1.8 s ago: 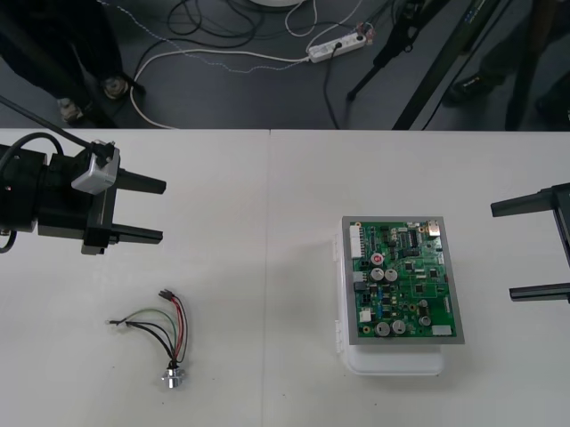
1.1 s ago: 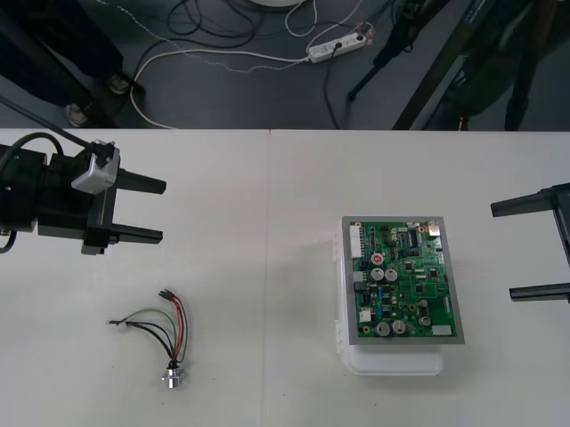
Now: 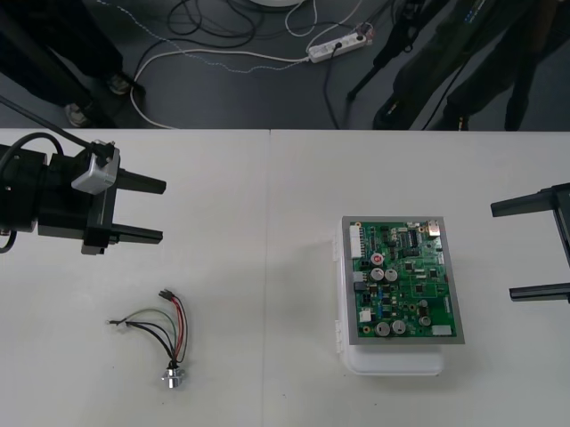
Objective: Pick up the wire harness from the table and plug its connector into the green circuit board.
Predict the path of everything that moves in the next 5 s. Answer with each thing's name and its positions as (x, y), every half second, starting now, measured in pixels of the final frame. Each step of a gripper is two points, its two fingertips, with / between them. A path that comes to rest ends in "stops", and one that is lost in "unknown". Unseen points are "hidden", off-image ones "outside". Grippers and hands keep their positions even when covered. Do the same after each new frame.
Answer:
robot's left gripper: (157, 238)/(161, 196) (168, 253)/(173, 212) (169, 255)/(173, 214) (162, 281)/(158, 241) (146, 307)/(138, 265) (140, 340)/(128, 302) (150, 382)/(134, 347) (158, 390)/(136, 360) (167, 396)/(143, 369) (176, 387)/(151, 366) (174, 399)/(150, 383)
robot's right gripper: (506, 285)/(490, 212) (506, 285)/(490, 212) (499, 301)/(483, 229) (492, 296)/(479, 226) (468, 286)/(459, 219) (455, 263)/(448, 196) (450, 233)/(447, 168) (445, 237)/(440, 172) (433, 234)/(428, 167) (419, 237)/(413, 168) (405, 243)/(400, 171)

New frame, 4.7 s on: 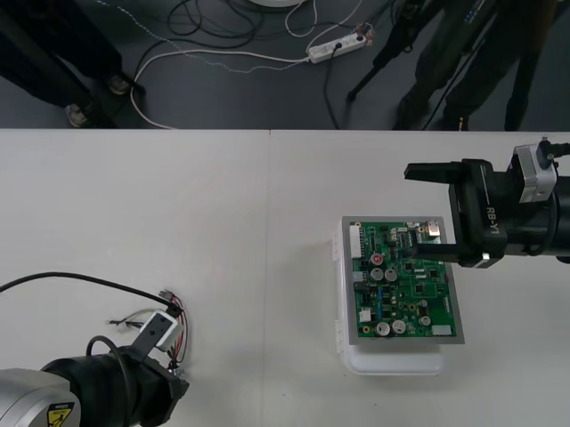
wire harness: (159, 339) (159, 339) (159, 339) (159, 339) (159, 339) (159, 339) (159, 339) (156, 338) (156, 337) (149, 323) (142, 299)
robot's left gripper: (174, 390)/(150, 371) (174, 398)/(150, 383) (183, 395)/(149, 376) (184, 395)/(151, 377) (181, 390)/(148, 373) (183, 386)/(150, 368) (182, 387)/(150, 370) (173, 383)/(158, 376) (173, 381)/(159, 374) (160, 366)/(147, 359) (143, 349)/(131, 341)
robot's right gripper: (411, 241)/(405, 172) (403, 245)/(398, 172) (397, 251)/(392, 177) (388, 255)/(383, 183) stops

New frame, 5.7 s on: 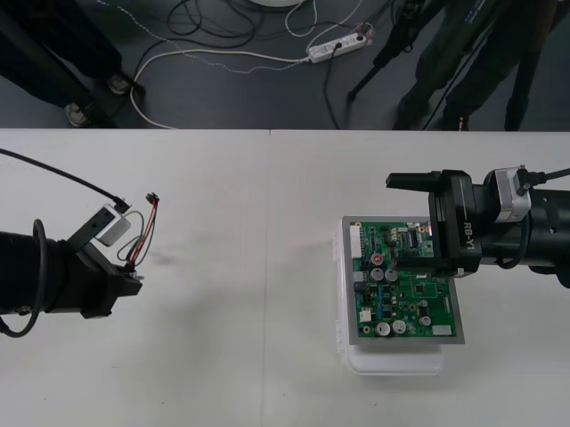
wire harness: (137, 240) (142, 206) (163, 181) (204, 176) (250, 183) (305, 218) (347, 232) (363, 234) (368, 253) (378, 263) (387, 272)
robot's left gripper: (130, 289)/(120, 278) (129, 258)/(121, 244) (146, 241)/(142, 225) (165, 223)/(166, 202) (208, 257)/(216, 233) (245, 310)/(260, 281) (286, 330)/(303, 297) (303, 334)/(319, 305) (311, 343)/(325, 318) (324, 362)/(340, 340) (328, 367)/(348, 345)
robot's right gripper: (390, 253)/(386, 181) (391, 253)/(387, 180) (391, 252)/(388, 179) (392, 251)/(389, 179) (393, 251)/(389, 178) (393, 250)/(389, 178) (394, 250)/(391, 181) (397, 248)/(394, 178) (427, 242)/(421, 169) (448, 228)/(435, 156) (468, 215)/(446, 147)

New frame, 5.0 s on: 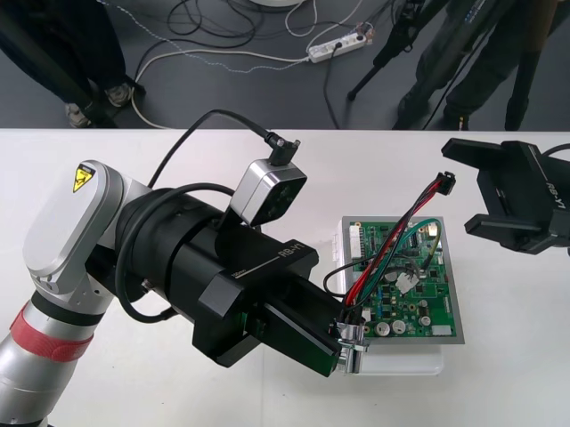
wire harness: (387, 272) (393, 273) (396, 273) (396, 272) (395, 272) (395, 272) (397, 272) (402, 272) (403, 272) (402, 263) (405, 253)
robot's left gripper: (328, 367)/(348, 345) (333, 374)/(355, 350) (335, 376)/(357, 351) (333, 376)/(357, 351) (333, 376)/(357, 351) (333, 376)/(357, 351) (333, 376)/(356, 351) (333, 376)/(356, 351) (332, 376)/(356, 351) (301, 406)/(374, 331) (302, 390)/(371, 323)
robot's right gripper: (468, 215)/(446, 147) (481, 203)/(442, 144) (519, 194)/(446, 141) (527, 212)/(433, 152) (519, 224)/(419, 159) (543, 216)/(429, 154) (543, 214)/(434, 154) (485, 184)/(472, 176) (485, 184)/(471, 175) (487, 183)/(472, 174) (500, 173)/(485, 164)

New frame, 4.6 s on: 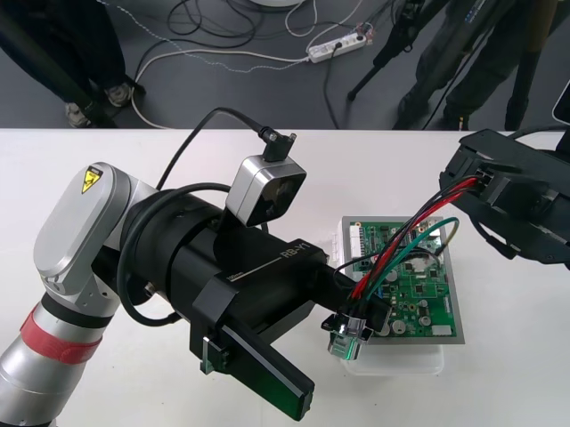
wire harness: (402, 262) (406, 251) (396, 241) (427, 244) (446, 241) (433, 241) (412, 238) (393, 223) (371, 206) (354, 205) (345, 212)
robot's left gripper: (301, 405)/(374, 331) (301, 388)/(370, 322) (279, 348)/(338, 286) (282, 275)/(311, 226) (272, 218)/(278, 174) (243, 181)/(246, 138) (234, 191)/(239, 136) (254, 198)/(256, 125) (273, 190)/(274, 114) (296, 193)/(298, 112) (319, 219)/(328, 140)
robot's right gripper: (487, 182)/(473, 174) (501, 171)/(487, 163) (503, 180)/(489, 172) (515, 194)/(503, 187) (531, 191)/(520, 183) (487, 206)/(481, 198) (459, 217)/(455, 208) (428, 197)/(426, 187) (398, 167)/(398, 157) (366, 174)/(367, 163) (354, 184)/(354, 173)

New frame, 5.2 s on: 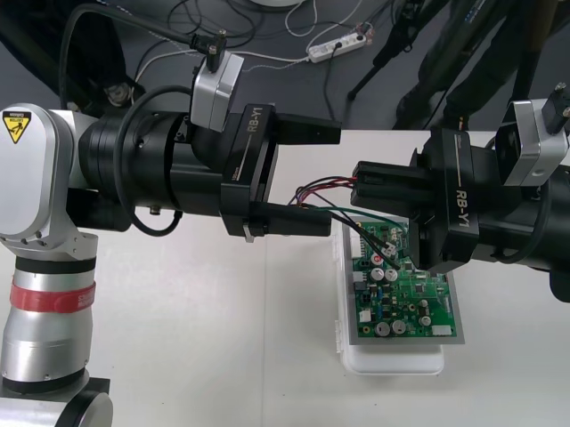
robot's left gripper: (325, 226)/(336, 146) (336, 236)/(349, 154) (337, 235)/(350, 151) (326, 233)/(342, 149) (324, 239)/(342, 155) (326, 243)/(345, 158) (330, 236)/(346, 161) (339, 197)/(340, 194) (339, 196)/(340, 194) (341, 198)/(341, 196) (333, 197)/(334, 195)
robot's right gripper: (353, 185)/(353, 174) (353, 185)/(353, 174) (353, 185)/(353, 174) (353, 185)/(353, 174) (353, 185)/(354, 173) (354, 184)/(354, 173) (354, 184)/(354, 173) (354, 184)/(354, 173) (354, 185)/(354, 173) (356, 231)/(357, 147) (359, 246)/(356, 155)

